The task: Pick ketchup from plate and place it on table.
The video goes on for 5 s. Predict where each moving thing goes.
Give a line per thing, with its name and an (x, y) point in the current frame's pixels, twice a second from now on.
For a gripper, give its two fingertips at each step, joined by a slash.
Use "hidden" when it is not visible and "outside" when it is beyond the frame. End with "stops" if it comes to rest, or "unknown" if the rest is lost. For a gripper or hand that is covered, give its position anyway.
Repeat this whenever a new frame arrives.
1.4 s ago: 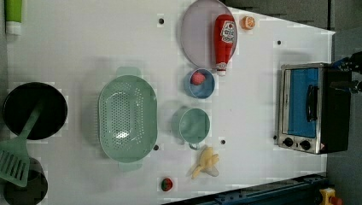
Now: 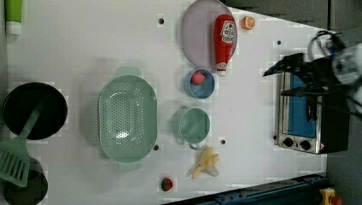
red ketchup bottle: (225, 42) (225, 42) (225, 42) (225, 42) (225, 42) (227, 40) (254, 43) (285, 47) (301, 60) (285, 91) (253, 108)
black robot gripper: (263, 75)/(281, 93) (246, 65)/(263, 78) (228, 54)/(245, 62) (214, 48)/(233, 53) (210, 44)/(231, 47) (214, 40)/(233, 42) (240, 42)/(261, 44) (269, 45)/(291, 47) (284, 57)/(308, 60) (270, 89)/(292, 91) (243, 106)/(261, 110)

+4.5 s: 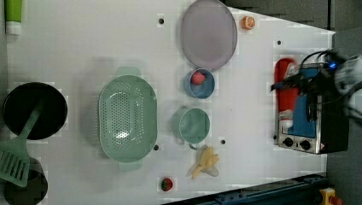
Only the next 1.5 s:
red ketchup bottle: (286, 91) (254, 107) (238, 113) (238, 113)
black robot gripper: (271, 88)/(294, 91) (243, 106)/(262, 110) (245, 106)/(259, 115) (290, 79)/(303, 97)

